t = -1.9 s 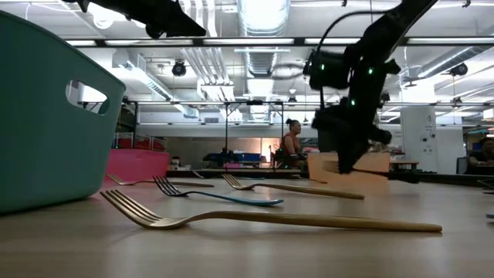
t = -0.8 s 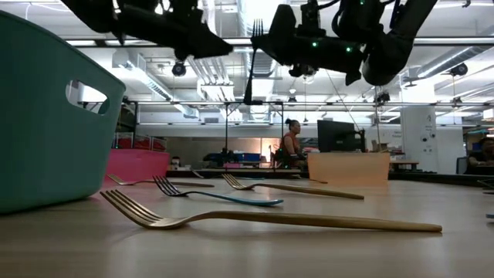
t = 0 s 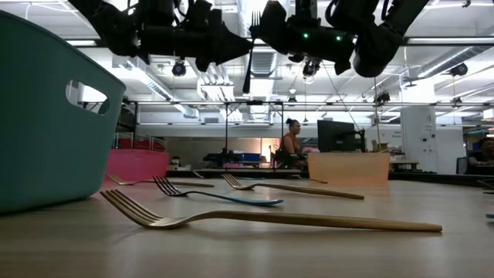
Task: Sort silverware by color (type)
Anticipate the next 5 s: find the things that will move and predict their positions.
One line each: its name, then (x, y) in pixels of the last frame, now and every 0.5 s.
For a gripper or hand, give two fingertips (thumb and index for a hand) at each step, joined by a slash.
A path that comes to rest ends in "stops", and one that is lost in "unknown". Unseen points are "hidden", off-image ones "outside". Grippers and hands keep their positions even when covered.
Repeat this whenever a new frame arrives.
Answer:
black fork: (252, 53) (249, 49) (242, 55) (230, 65) (192, 88) (155, 112) (135, 122) (129, 121) (115, 133) (118, 141) (120, 148)
robot's left gripper: (247, 49)/(250, 44) (252, 46)/(254, 41) (252, 48)/(252, 48) (233, 63)/(233, 63) (181, 98)/(181, 98) (154, 119)/(154, 119) (136, 125)/(136, 125) (140, 127)/(140, 127) (132, 131)/(132, 131) (132, 140)/(132, 140) (133, 144)/(133, 144)
robot's right gripper: (251, 30)/(251, 30) (249, 27)/(249, 27) (249, 30)/(249, 30) (253, 45)/(259, 48) (269, 64)/(275, 65) (286, 86)/(291, 85) (297, 105)/(301, 104) (294, 100)/(297, 99) stops

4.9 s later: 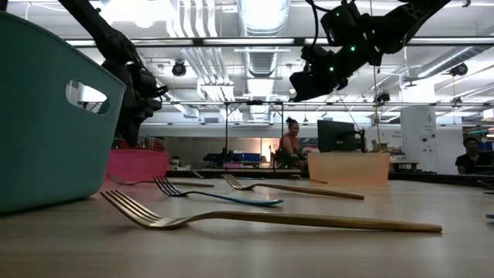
robot's left gripper: (133, 144)/(133, 144) (132, 144)/(132, 144) (131, 144)/(133, 144) (151, 116)/(154, 115) (189, 35)/(190, 32) (188, 37)/(189, 34) (179, 87)/(180, 84) (173, 100)/(175, 98) (190, 88)/(192, 85) (198, 80)/(199, 76) (182, 31)/(181, 26)
robot's right gripper: (295, 101)/(298, 100) (296, 101)/(298, 100) (296, 101)/(298, 100) (280, 93)/(282, 94) (266, 80)/(268, 84) (264, 77)/(266, 80) (266, 73)/(268, 75) (275, 80)/(277, 81) (271, 73)/(273, 74) (261, 61)/(263, 63) (236, 88)/(238, 89)

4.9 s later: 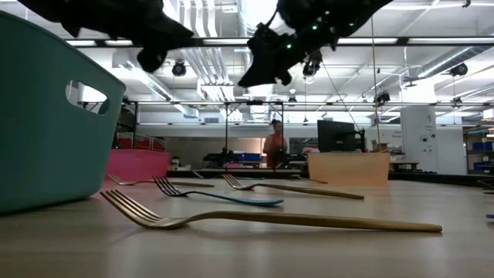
blue fork: (229, 177) (229, 177) (229, 177) (229, 177) (229, 177) (229, 177) (229, 177) (228, 173) (222, 156) (204, 127) (181, 96)
human hand: outside outside outside outside outside outside (368, 63)/(295, 142) (472, 12)/(286, 81) outside outside outside
robot's left gripper: (192, 41)/(191, 36) (151, 34)/(149, 28) (144, 51)/(143, 47) (134, 74)/(133, 70) (129, 85)/(127, 81) (131, 81)/(130, 77) (133, 71)/(133, 68) (132, 52)/(133, 50) (121, 58)/(123, 56) (123, 58)/(124, 56) outside
robot's right gripper: (241, 84)/(243, 85) (222, 100)/(224, 101) (216, 131)/(218, 130) (222, 152)/(224, 152) (229, 156)/(232, 155) (224, 163)/(226, 162) (228, 184)/(229, 184) (226, 170)/(226, 170) (225, 155)/(225, 155) (207, 131)/(207, 131) (178, 90)/(179, 90)

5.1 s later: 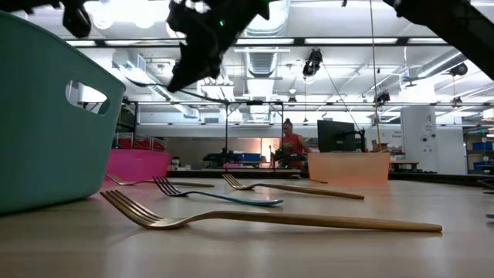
blue fork: (176, 91) (141, 66) (105, 41) (85, 44) (84, 65) (74, 86) hidden hidden hidden hidden hidden
robot's left gripper: outside outside outside outside outside outside (109, 2)/outside (109, 23)/(107, 19) (106, 19)/(105, 13) (143, 8)/(142, 3) outside
robot's right gripper: (173, 85)/(173, 85) (119, 27)/(119, 27) outside (50, 3)/(51, 3) (55, 31)/(55, 32) (42, 75)/(42, 75) (42, 73)/(43, 73) (64, 26)/(64, 26) (147, 29)/(147, 29) (155, 52)/(155, 52) (166, 46)/(166, 46)

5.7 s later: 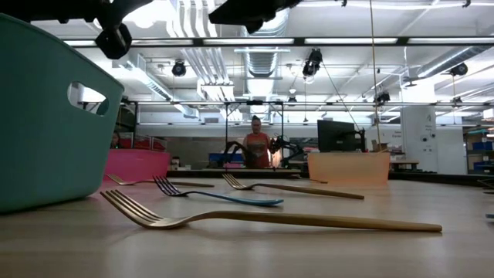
robot's left gripper: outside (165, 25)/(165, 21) (170, 40)/(169, 36) (168, 54)/(167, 50) (172, 70)/(172, 67) stops
robot's right gripper: (212, 19)/(212, 19) (221, 56)/(221, 56) (226, 68)/(226, 68) (261, 87)/(261, 87) (248, 82)/(248, 82) (254, 106)/(254, 106) (274, 126)/(274, 126) (283, 138)/(283, 138) (315, 162)/(316, 163) (288, 158)/(295, 161) (273, 187)/(281, 188)

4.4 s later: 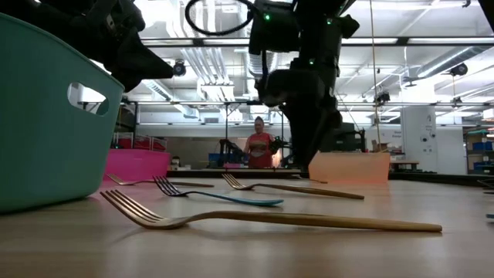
gold fork: (292, 188) (292, 188) (292, 188) (290, 185) (290, 137) (303, 104) (336, 116) (357, 131) (355, 136) (357, 149) (358, 157)
robot's left gripper: (171, 74)/(170, 71) (171, 73)/(171, 71) (173, 70)/(172, 67) (177, 57)/(177, 55) (179, 42)/(178, 40) (173, 26)/(172, 23) (165, 20)/(165, 19) stops
robot's right gripper: (301, 160)/(306, 162) (273, 172)/(282, 174) (282, 226)/(287, 223) (271, 194)/(271, 193) (267, 121)/(268, 121) (276, 101)/(276, 101) (339, 123)/(339, 123) (355, 137)/(355, 137) (350, 141)/(350, 141) (352, 155)/(352, 155) (352, 164)/(352, 164)

